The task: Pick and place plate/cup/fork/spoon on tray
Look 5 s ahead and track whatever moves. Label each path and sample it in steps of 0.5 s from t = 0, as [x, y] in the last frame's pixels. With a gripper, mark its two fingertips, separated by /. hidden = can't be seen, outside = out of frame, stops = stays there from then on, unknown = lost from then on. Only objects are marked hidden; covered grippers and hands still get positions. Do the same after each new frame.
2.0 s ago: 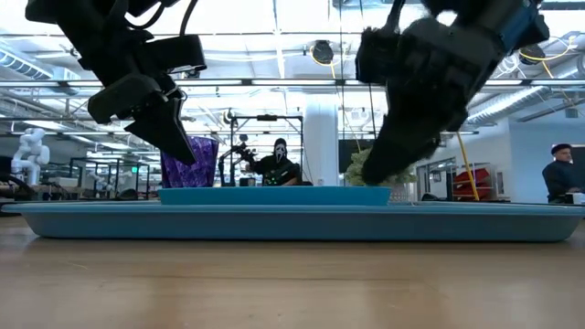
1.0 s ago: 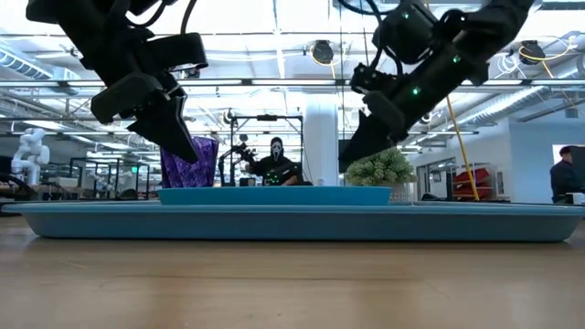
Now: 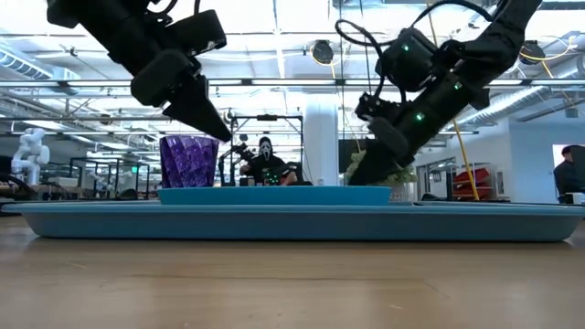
robot's right gripper: [347, 183]/[351, 184] [345, 180]/[349, 182] [346, 194]/[350, 195] [345, 196]/[349, 197] [351, 195]/[354, 196] [380, 186]/[382, 185] [387, 187]/[390, 185] [384, 190]/[387, 189] [372, 175]/[373, 172] [377, 197]/[376, 194] [378, 198]/[378, 195]

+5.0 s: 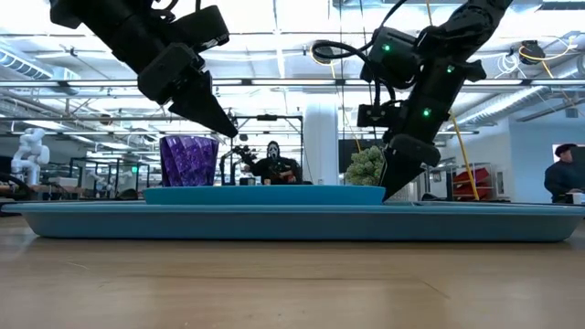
robot's right gripper: [378, 198]/[378, 195] [383, 216]/[383, 211] [383, 215]/[384, 211] [384, 215]/[387, 212] [384, 215]/[388, 212] [369, 202]/[374, 201] [392, 181]/[397, 180] [425, 189]/[425, 188] [435, 206]/[433, 204] [432, 218]/[429, 216] [430, 217]/[427, 215]

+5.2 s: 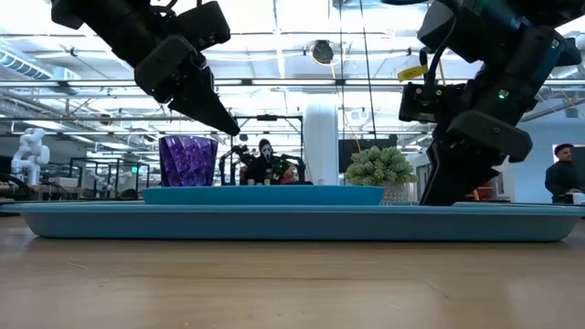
robot's left gripper: [239, 133]/[239, 134] [239, 133]/[239, 134] [239, 133]/[239, 134] [238, 134]/[238, 134] [238, 134]/[238, 134] [238, 134]/[238, 134] [238, 135]/[237, 135] [238, 135]/[237, 135] [238, 134]/[238, 135] [246, 136]/[246, 138] [252, 136]/[252, 138]
robot's right gripper: [422, 213]/[420, 211] [416, 209]/[415, 207] [405, 217]/[405, 214] [397, 219]/[402, 218] [401, 220]/[404, 220] [403, 219]/[403, 219] [402, 218]/[402, 218] [397, 210]/[397, 210] [393, 183]/[393, 183] [392, 182]/[392, 182] [390, 177]/[390, 177]

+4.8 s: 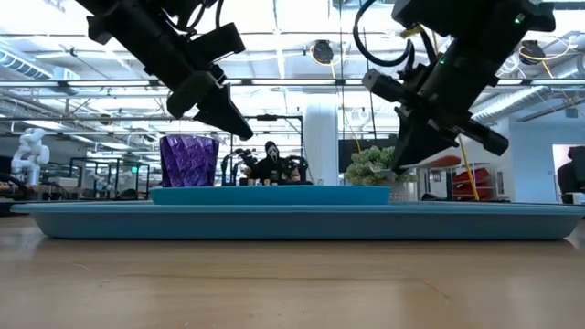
fork with orange-brown handle: [417, 166] [421, 190] [421, 200] hidden hidden hidden hidden hidden hidden hidden hidden
dark spoon: hidden hidden hidden hidden hidden hidden hidden hidden hidden [425, 165] [385, 100]
robot's left gripper: [252, 135]/[252, 137] [252, 137]/[252, 138] [253, 136]/[253, 138] [253, 136]/[252, 138] [252, 138]/[251, 139] [250, 139]/[249, 141] [250, 140]/[249, 141] [249, 140]/[248, 142] [248, 142]/[247, 143] [245, 145]/[244, 146] [270, 120]/[268, 122]
robot's right gripper: [393, 167]/[393, 167] [402, 191]/[402, 191] [402, 197]/[402, 197] [406, 211]/[408, 212] [402, 210]/[417, 212] [423, 186]/[437, 187] [429, 208]/[443, 209] [422, 210]/[434, 210] [428, 210]/[429, 210] [411, 163]/[411, 163] [349, 78]/[349, 78]

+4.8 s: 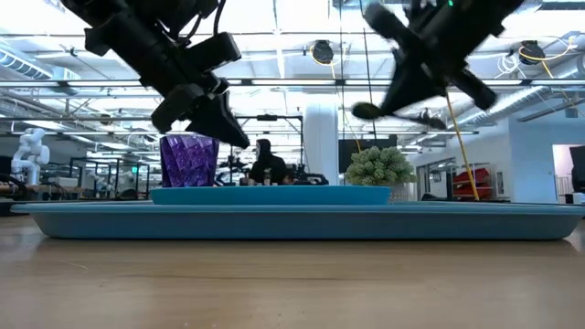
dark spoon: [398, 116] [367, 76] [367, 68] [367, 60] [367, 52] [355, 57] [348, 61] [347, 63] [338, 70] [330, 78] [338, 57]
robot's left gripper: [249, 145]/[248, 147] [287, 91]/[286, 93] [299, 56]/[298, 60] [301, 44]/[299, 49] [301, 44]/[299, 49] [301, 37]/[300, 42] [300, 42]/[298, 47] [296, 57]/[296, 57] [285, 89]/[285, 89] [284, 69]/[284, 69] [290, 58]/[290, 58]
robot's right gripper: [382, 112]/[382, 112] [346, 69]/[346, 69] [354, 50]/[354, 50] [343, 32]/[343, 32] [348, 45]/[348, 45] [343, 48]/[343, 48] [322, 49]/[322, 49] [322, 49]/[323, 51] [322, 43]/[329, 55] [330, 82]/[334, 78] [342, 88]/[345, 76]

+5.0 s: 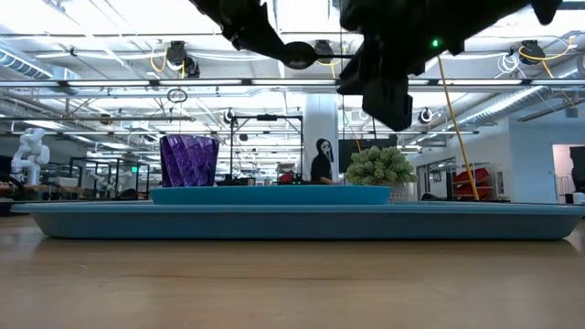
dark spoon: [338, 57] [337, 59] [331, 79] [334, 71] [331, 75] [330, 71] [332, 69] [334, 69] [358, 89] [382, 109] [407, 129]
robot's left gripper: [290, 58]/[290, 58] [289, 62]/[289, 62] [280, 76]/[280, 76] [284, 71]/[284, 71] [279, 77]/[279, 77] [279, 78]/[279, 78] [280, 78]/[280, 78] [280, 77]/[280, 78] [247, 67]/[247, 68] [245, 103]/[245, 104] [245, 107]/[245, 108]
robot's right gripper: [342, 88]/[345, 76] [339, 75]/[341, 61] [338, 75]/[338, 68] [336, 81]/[337, 70] [336, 82]/[338, 71] [337, 77]/[337, 76] [336, 75]/[336, 75] [338, 77]/[338, 77] [348, 67]/[348, 67] [365, 39]/[365, 39] [404, 120]/[404, 120]

